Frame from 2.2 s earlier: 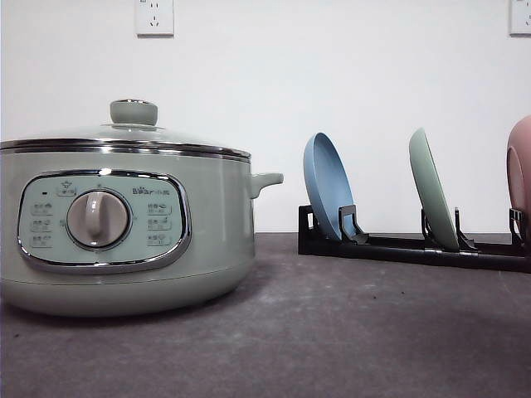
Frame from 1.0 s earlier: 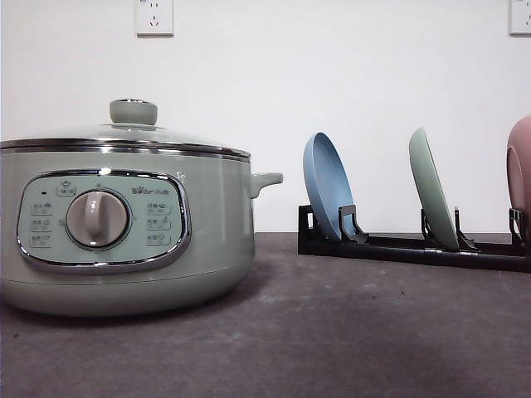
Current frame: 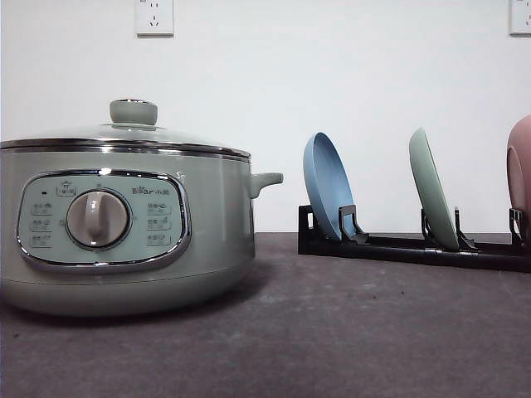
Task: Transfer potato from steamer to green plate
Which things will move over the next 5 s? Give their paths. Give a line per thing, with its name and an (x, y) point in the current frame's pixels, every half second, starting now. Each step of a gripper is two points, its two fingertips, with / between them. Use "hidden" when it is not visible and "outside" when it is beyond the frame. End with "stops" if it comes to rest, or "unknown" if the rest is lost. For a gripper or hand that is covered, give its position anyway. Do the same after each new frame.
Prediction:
green plate: (434, 190) (434, 190) (434, 190) (434, 190) (434, 190) (434, 190) (432, 182) (428, 166) (415, 86) (418, 83) (422, 88)
robot's right gripper: outside outside outside (419, 9)/(452, 28) (399, 99)/(430, 112) (399, 142)/(419, 150) (406, 146)/(406, 146) (396, 129)/(397, 129) (382, 37)/(383, 37) outside (369, 65)/(369, 65)

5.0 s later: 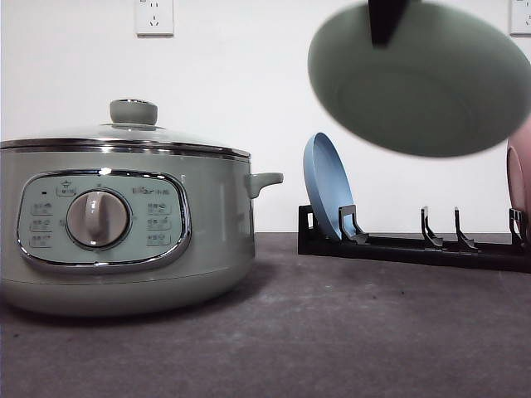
green plate: (421, 79) (424, 208) (423, 294) (420, 315) stops
robot's left gripper: (10, 2)/outside (10, 1)/outside (10, 2)/outside (10, 2)/outside (10, 2)/outside (10, 2)/outside (10, 2)/outside outside (127, 58)/(165, 37) (147, 135)/(185, 125) (150, 146)/(184, 137)
robot's right gripper: (369, 65)/(369, 65) (376, 226)/(376, 225) (373, 323)/(373, 322) outside/(391, 355) (295, 213)/(323, 200) outside/(288, 4) outside outside outside stops

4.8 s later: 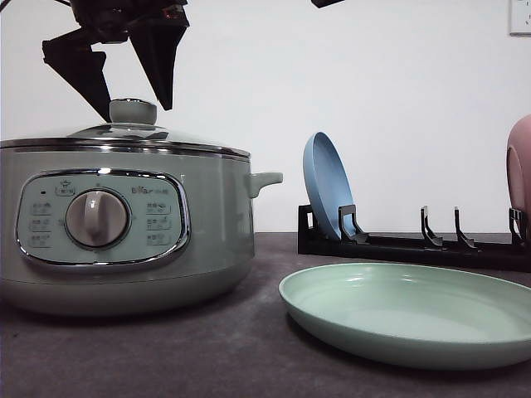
glass steamer lid with knob: (123, 136) (123, 136) (123, 136) (123, 136) (105, 126) (61, 99) (18, 73) (0, 63) stops
robot's left gripper: (149, 146)/(187, 136) (153, 147)/(186, 138) (155, 150)/(176, 145) (164, 146)/(164, 146) (154, 119)/(154, 119) (66, 60)/(66, 60) outside outside stops
robot's right gripper: outside outside outside outside outside outside outside outside/(224, 6) (110, 84)/(152, 108) (88, 168)/(135, 179) (90, 209)/(137, 214)

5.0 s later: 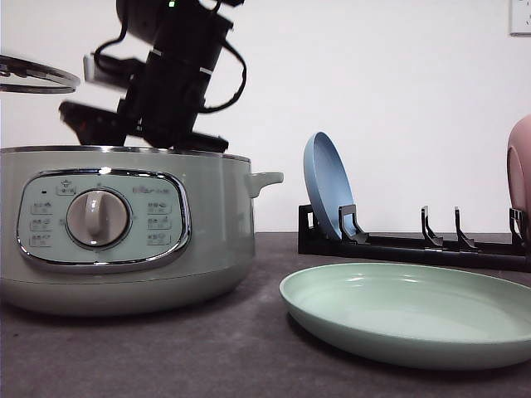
glass steamer lid with knob: (0, 63) (0, 63) (0, 62) (0, 59) (0, 56) (17, 52) (31, 50) (45, 47) (60, 45) (94, 73) (108, 107)
brown potato: hidden hidden (156, 107) (285, 65) (415, 23) (429, 169) (410, 269) (421, 290) stops
robot's left gripper: outside outside outside (2, 58)/(2, 58) (32, 56)/(32, 56) (60, 53)/(60, 53) (74, 51)/(74, 51) (86, 49)/(86, 49) (100, 46)/(100, 46) (138, 75)/(138, 75) (156, 115)/(156, 115)
robot's right gripper: (90, 209)/(137, 214) (105, 221)/(120, 222) (132, 109)/(144, 113) outside (384, 21)/(394, 26) (398, 167)/(410, 172) (380, 265)/(394, 270) (375, 278)/(419, 290) (350, 221)/(410, 241) (359, 60)/(412, 84) (384, 43)/(438, 67)

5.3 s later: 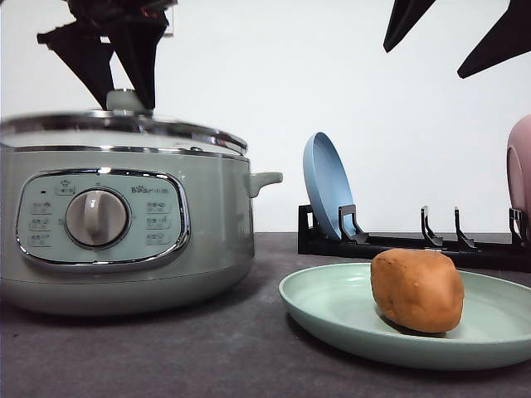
glass steamer lid with knob: (116, 128) (120, 132) (123, 136) stops
robot's left gripper: (161, 135)/(162, 135) (164, 139)/(164, 139) (167, 144)/(167, 144) (154, 150)/(190, 141) (140, 59)/(175, 43) outside outside outside outside outside outside
robot's right gripper: (385, 44)/(439, 67) (385, 44)/(439, 67) (388, 45)/(442, 66) (388, 46)/(442, 66) (381, 52)/(432, 79) (374, 42)/(422, 93) (383, 45)/(420, 90) (404, 71)/(404, 71) (398, 63)/(398, 63) (372, 18)/(372, 18) (369, 10)/(369, 10)

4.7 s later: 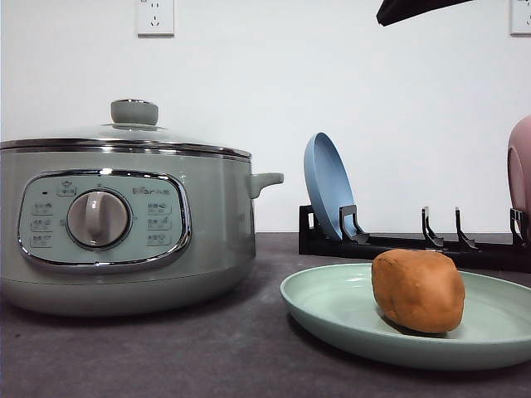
robot's right gripper: (370, 11)/(370, 11) (369, 10)/(369, 10) (369, 10)/(369, 10) (369, 10)/(369, 10) (366, 1)/(366, 1) (366, 1)/(366, 1) (387, 3)/(387, 3) outside outside outside outside

